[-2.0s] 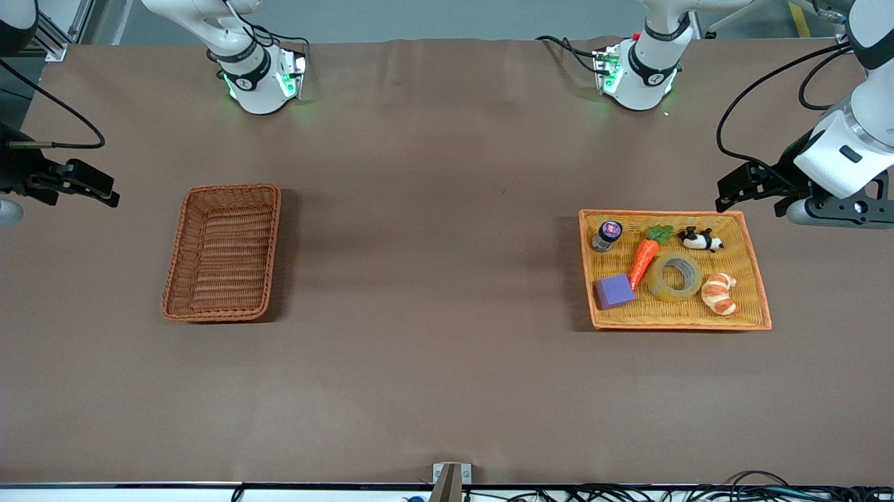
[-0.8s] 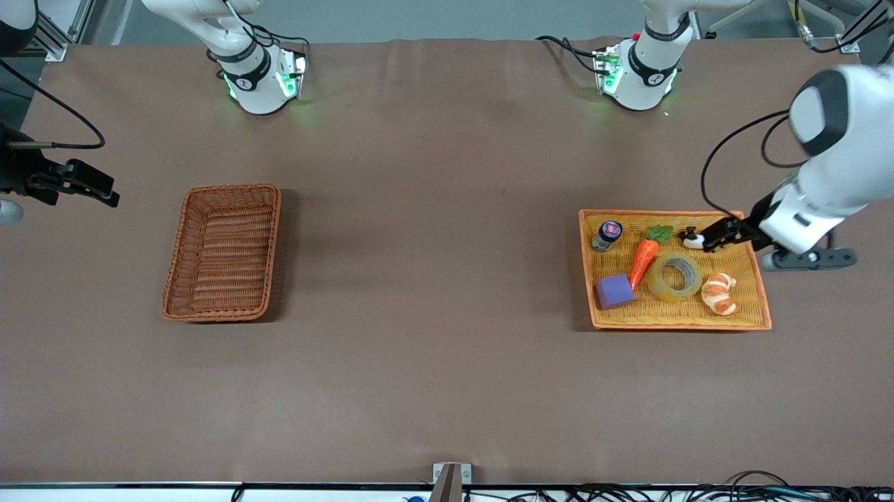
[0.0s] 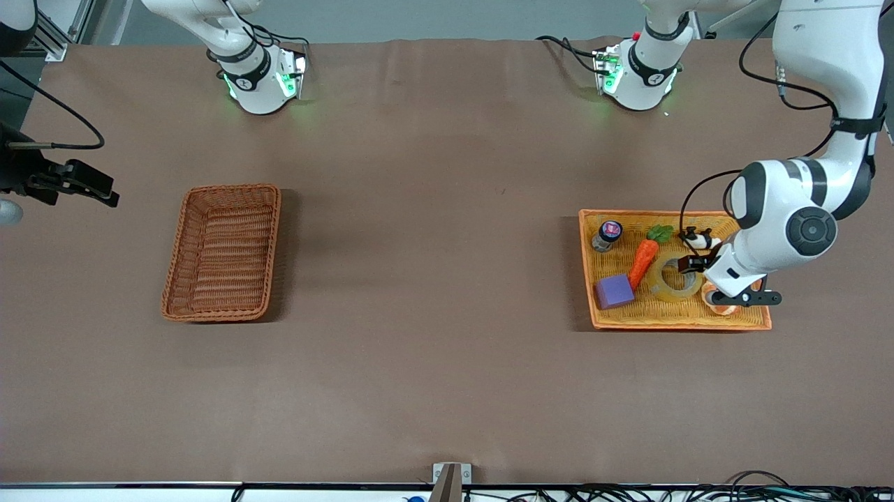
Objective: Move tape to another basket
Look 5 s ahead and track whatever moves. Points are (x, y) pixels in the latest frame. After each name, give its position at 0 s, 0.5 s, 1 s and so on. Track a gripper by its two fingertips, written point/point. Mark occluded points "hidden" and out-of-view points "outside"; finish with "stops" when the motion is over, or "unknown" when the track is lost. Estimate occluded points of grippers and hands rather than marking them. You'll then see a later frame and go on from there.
roll of yellowish tape: (675, 278) (675, 278) (678, 277) (663, 269) (553, 246) (444, 224) (405, 232) (383, 241) (388, 246) stops
robot's left gripper: (685, 269)/(718, 268) (679, 274)/(708, 274) (689, 277)/(698, 277) (698, 265)/(708, 264) (559, 238)/(568, 238) (459, 218)/(468, 218) (392, 226)/(401, 226) (399, 237)/(408, 237) (390, 244)/(419, 246) (431, 246)/(474, 244) (548, 288)/(598, 286)
robot's right gripper: (58, 200)/(114, 202) (60, 200)/(116, 202) (61, 200)/(116, 202) (61, 200)/(116, 202) (61, 200)/(116, 202) (58, 200)/(113, 202) (58, 200)/(113, 202) (61, 203)/(116, 205) (81, 214)/(136, 213) (153, 243)/(205, 236) (281, 258)/(324, 251)

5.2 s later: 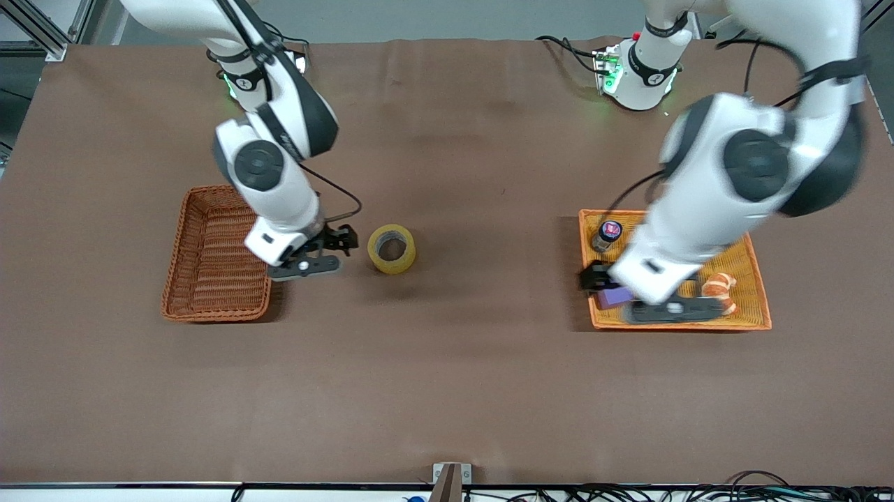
roll of yellowish tape: (391, 248) (391, 248) (391, 248) (390, 249) (377, 256) (323, 270) (242, 265) (213, 250) (226, 243) (232, 247) (233, 248)
robot's left gripper: (589, 291)/(640, 290) (700, 253)/(754, 255) (712, 221)/(766, 224) (726, 223)/(780, 223) (726, 223)/(781, 224) (725, 222)/(779, 223) (725, 222)/(780, 223) (726, 222)/(780, 223) (727, 222)/(781, 223) (728, 225)/(783, 226) (730, 229)/(784, 229)
robot's right gripper: (303, 258)/(346, 252) (346, 256)/(383, 249) (353, 258)/(388, 250) (361, 260)/(383, 255) (360, 261)/(369, 259) (296, 275)/(306, 276) (206, 269)/(217, 269) (172, 253)/(182, 253) (199, 247)/(208, 247) (206, 251)/(222, 250) (150, 253)/(194, 253)

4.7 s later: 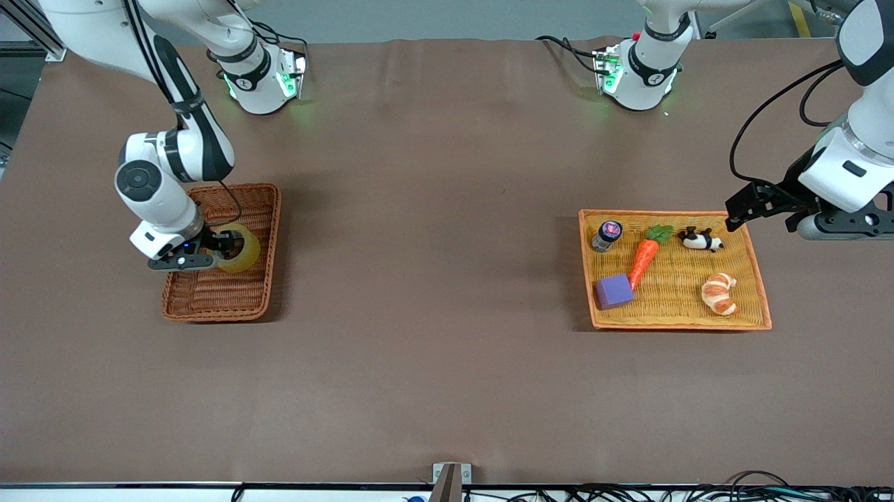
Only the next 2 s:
robot's left gripper: (730, 227)/(785, 227) (730, 229)/(784, 229) (730, 229)/(785, 230) (730, 223)/(785, 224) (742, 207)/(798, 208)
robot's right gripper: (197, 254)/(224, 253) (132, 245)/(178, 247) (71, 200)/(128, 203) (44, 176)/(103, 180) (47, 176)/(106, 179)

